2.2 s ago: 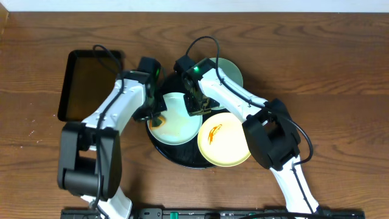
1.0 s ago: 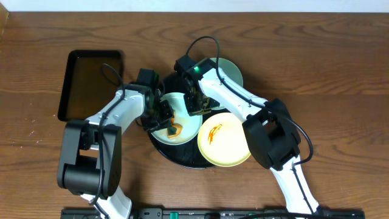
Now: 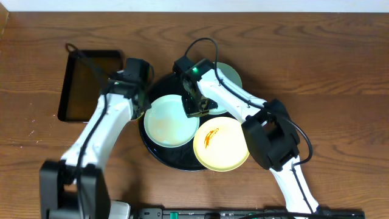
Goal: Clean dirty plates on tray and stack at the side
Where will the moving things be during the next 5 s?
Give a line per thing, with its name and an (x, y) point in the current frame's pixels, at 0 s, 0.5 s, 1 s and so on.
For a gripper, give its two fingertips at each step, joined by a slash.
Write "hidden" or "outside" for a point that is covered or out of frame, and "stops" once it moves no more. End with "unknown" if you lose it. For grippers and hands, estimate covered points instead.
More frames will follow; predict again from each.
light green plate: (171, 121) (170, 115) (177, 110) (176, 102) (175, 100) (175, 100) (177, 94) (178, 90) (179, 93) (178, 100) (174, 106)
orange and green sponge: (137, 111) (135, 111) (135, 111) (132, 111) (104, 99) (88, 96) stops
robot's left gripper: (130, 106)/(131, 106) (129, 104)/(130, 104) (129, 105)/(130, 105) (126, 106)/(127, 105) (98, 94)/(99, 93) (83, 92)/(84, 91) stops
robot's right gripper: (198, 115)/(198, 115) (193, 103)/(193, 103) (202, 98)/(202, 98) (196, 86)/(196, 86) (194, 83)/(194, 83) (184, 86)/(184, 86) (183, 75)/(183, 75) (180, 73)/(180, 73) (179, 72)/(179, 72) (174, 82)/(174, 82) (200, 65)/(202, 63)

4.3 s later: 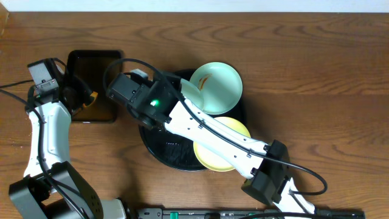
light green plate: (179, 98) (176, 104) (172, 110) (168, 116) (168, 116) (167, 118) (164, 119) (172, 104) (232, 84) (293, 64) (305, 60)
orange and green sponge: (87, 97) (87, 97) (87, 97) (87, 97) (87, 97) (87, 97) (87, 97) (87, 97) (88, 96) (89, 95) (101, 88)
robot's left gripper: (81, 93)/(82, 92) (81, 93)/(82, 92) (81, 93)/(82, 92) (81, 93)/(82, 92) (81, 93)/(82, 92) (81, 93)/(82, 92) (81, 93)/(82, 92) (81, 93)/(82, 92) (81, 93)/(82, 92) (81, 93)/(83, 92) (102, 85)/(103, 84)
robot's right gripper: (175, 80)/(175, 80) (176, 77)/(176, 77) (189, 77)/(201, 68) (177, 119)/(192, 108) (190, 123)/(201, 120) (188, 122)/(197, 121) (192, 117)/(192, 117) (189, 89)/(189, 89) (289, 48)/(289, 48) (323, 55)/(326, 56) (239, 61)/(264, 61)

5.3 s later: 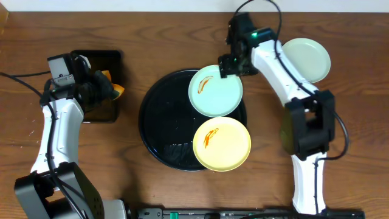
light green plate: (215, 91) (208, 92) (202, 94) (196, 96) (186, 101) (168, 117) (171, 114) (173, 112) (172, 106) stops
orange and green sponge: (112, 86) (112, 87) (112, 87) (113, 87) (120, 87) (149, 94) (163, 110) (176, 107) (178, 107) (163, 101) (162, 98)
robot's left gripper: (109, 85)/(110, 85) (109, 87)/(110, 86) (109, 87)/(110, 86) (109, 87)/(110, 86) (114, 86)/(114, 85) (149, 95)/(150, 94) (163, 110)/(164, 109) (172, 100)/(173, 99) (175, 105)/(178, 104) (154, 100)/(155, 100) (167, 90)/(168, 90)
robot's right gripper: (221, 74)/(240, 72) (220, 83)/(231, 81) (209, 92)/(218, 89) (217, 90)/(226, 89) (203, 97)/(208, 97) (186, 109)/(192, 108) (190, 100)/(195, 99) (190, 95)/(195, 95) (194, 96)/(194, 96) stops

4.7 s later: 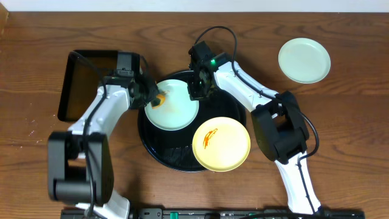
light green plate: (171, 105) (173, 109) (174, 114) (174, 116) (173, 115) (173, 115) (174, 116) (174, 116) (170, 115) (173, 113) (181, 108)
orange and green sponge: (156, 98) (166, 98) (177, 98) (177, 102) (170, 108) (172, 110) (174, 113) (168, 116) (155, 117) (148, 107) (151, 103)
robot's left gripper: (152, 96)/(153, 96) (169, 89)/(170, 89) (173, 93)/(174, 93) (178, 107)/(179, 106) (165, 105)/(166, 104) (145, 107)/(146, 107) (169, 104)/(170, 104) (169, 116)/(170, 116) (148, 113)/(149, 113) (129, 101)/(131, 101) (147, 96)/(148, 96)
robot's right gripper: (195, 97)/(195, 97) (196, 102)/(196, 102) (197, 108)/(197, 108) (197, 107)/(197, 107) (197, 107)/(197, 107) (197, 108)/(197, 108) (197, 108)/(197, 108) (198, 108)/(198, 108) (197, 109)/(197, 109) (197, 109)/(197, 109) (205, 94)/(205, 94)

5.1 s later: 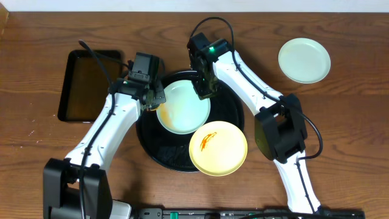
light green plate: (183, 107) (179, 113) (176, 116) (176, 116) (176, 117) (174, 116) (172, 114) (175, 117) stops
orange and green sponge: (153, 103) (160, 112) (162, 118) (155, 106) (166, 111) (164, 115) (154, 114) (140, 101) (139, 101) (138, 103) (137, 104)
robot's left gripper: (151, 95)/(152, 95) (167, 106)/(168, 106) (158, 115)/(159, 115) (148, 103)/(149, 103) (165, 104)/(167, 104) (163, 113)/(164, 113) (148, 111)/(149, 111) (127, 95)/(128, 95) (129, 96)/(131, 96) stops
robot's right gripper: (207, 96)/(207, 96) (201, 106)/(201, 106) (202, 108)/(202, 108) (201, 108)/(201, 108) (201, 107)/(201, 107) (201, 108)/(201, 108) (199, 109)/(199, 109) (200, 108)/(200, 108) (199, 106)/(208, 104) (193, 113)/(202, 111) (200, 107)/(200, 107)

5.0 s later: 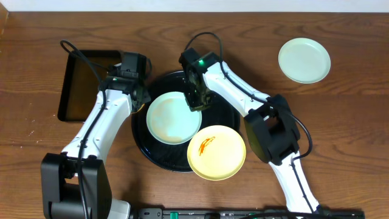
light green plate: (174, 118) (184, 95) (192, 78) (186, 77) (183, 68) (193, 66) (227, 63) (313, 44) (307, 57) stops
orange and green sponge: (138, 104) (128, 98) (114, 91) (93, 88) (88, 93) stops
robot's left gripper: (129, 99)/(130, 98) (130, 98)/(131, 98) (107, 86)/(108, 85) (82, 84)/(83, 83) (81, 89)/(82, 88) stops
robot's right gripper: (199, 109)/(199, 109) (212, 68)/(212, 68) (208, 64)/(208, 64) (195, 60)/(195, 60) (186, 49)/(186, 49) (187, 56)/(187, 56) (262, 45)/(262, 45) (342, 50)/(342, 50) (331, 56)/(342, 64) (271, 77)/(284, 81) (249, 105)/(276, 107)

